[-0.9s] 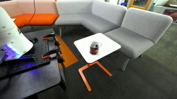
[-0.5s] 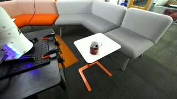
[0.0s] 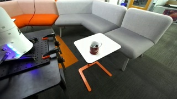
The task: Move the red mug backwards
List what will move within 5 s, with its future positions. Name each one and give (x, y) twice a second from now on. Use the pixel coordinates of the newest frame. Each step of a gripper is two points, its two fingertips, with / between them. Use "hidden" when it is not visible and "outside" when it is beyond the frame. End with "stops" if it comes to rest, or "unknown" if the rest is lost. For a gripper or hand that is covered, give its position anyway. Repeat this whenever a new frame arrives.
red mug: (95, 48) (95, 48) (95, 48) (95, 48) (95, 48) (95, 48) (94, 47) (96, 43) (100, 40) (102, 39) (103, 38)
gripper: outside (91, 26)/(87, 21) (92, 27)/(88, 22) (93, 38)/(89, 33) (95, 44)/(92, 38) (95, 45)/(93, 42) (93, 44)/(93, 44) (95, 40)/(95, 39) (99, 36)/(98, 36) (101, 36)/(100, 36) (101, 36)/(100, 36)

